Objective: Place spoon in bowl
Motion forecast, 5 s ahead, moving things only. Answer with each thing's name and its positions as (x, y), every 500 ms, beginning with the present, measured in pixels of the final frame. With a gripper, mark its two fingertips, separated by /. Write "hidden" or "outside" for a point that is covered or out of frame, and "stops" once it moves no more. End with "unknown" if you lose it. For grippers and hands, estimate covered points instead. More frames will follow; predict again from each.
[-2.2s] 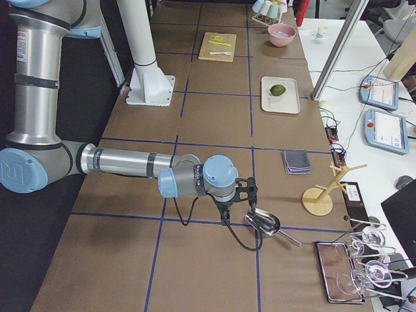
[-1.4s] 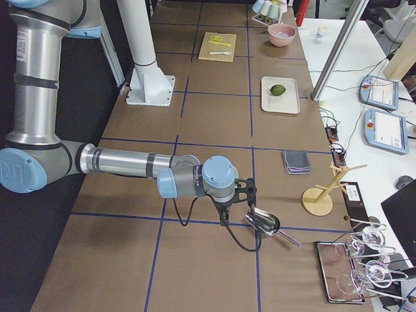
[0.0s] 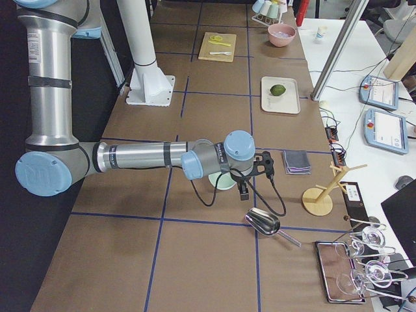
light green bowl: (222, 179) (222, 179) (222, 179) (222, 178) (222, 178) hidden hidden (233, 94) (229, 91) (223, 87) (219, 84)
robot's right gripper: (240, 173)/(243, 195) (236, 163)/(237, 183) (230, 171)/(230, 190) (224, 176)/(224, 194) (223, 180)/(223, 191) (222, 179)/(222, 180) (229, 146)/(229, 147) (231, 109)/(230, 110) (220, 92)/(219, 92) stops

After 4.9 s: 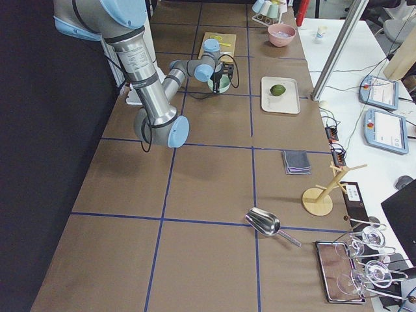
robot's left gripper: outside outside outside outside (228, 11)/(227, 16) (228, 31)/(228, 36) (228, 44)/(228, 50) (226, 46)/(226, 52) (223, 48)/(223, 54) stops
robot's right gripper: (218, 92)/(218, 92) (218, 93)/(218, 94) (222, 83)/(221, 93) (231, 84)/(230, 96) (236, 100)/(237, 112) (236, 118)/(240, 131) (236, 127)/(240, 142) stops

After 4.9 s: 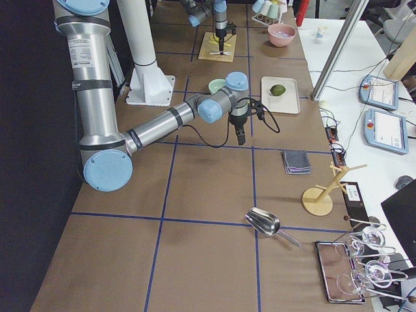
white plastic spoon: (220, 53) (220, 53) (220, 53) (220, 53) (220, 52) (218, 57) (217, 64) (216, 71) (215, 77) (214, 83) (213, 88)
robot's left gripper: (222, 49)/(222, 54) (222, 49)/(221, 54) (221, 50)/(221, 55) (221, 52)/(221, 54) (220, 51)/(220, 53) (216, 43)/(216, 44) (218, 52)/(218, 54) (216, 73)/(216, 74) (215, 80)/(215, 82) (215, 80)/(215, 83) (216, 70)/(217, 79)
robot's right gripper: (237, 129)/(241, 144) (237, 129)/(241, 144) (237, 129)/(241, 144) (238, 130)/(241, 145) (238, 130)/(241, 145) (238, 129)/(241, 145) (237, 133)/(241, 148) (238, 143)/(242, 159) (238, 145)/(242, 162) stops

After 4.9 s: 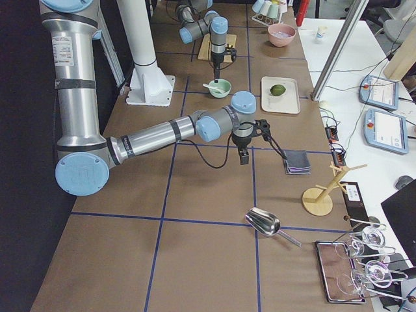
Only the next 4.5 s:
robot's left gripper: (216, 73)/(216, 82) (222, 50)/(220, 59) (234, 25)/(231, 33) (238, 7)/(235, 14) outside/(239, 3) outside outside stops
robot's right gripper: (239, 146)/(243, 163) (237, 162)/(242, 181) (232, 183)/(237, 205) (228, 191)/(231, 214) stops

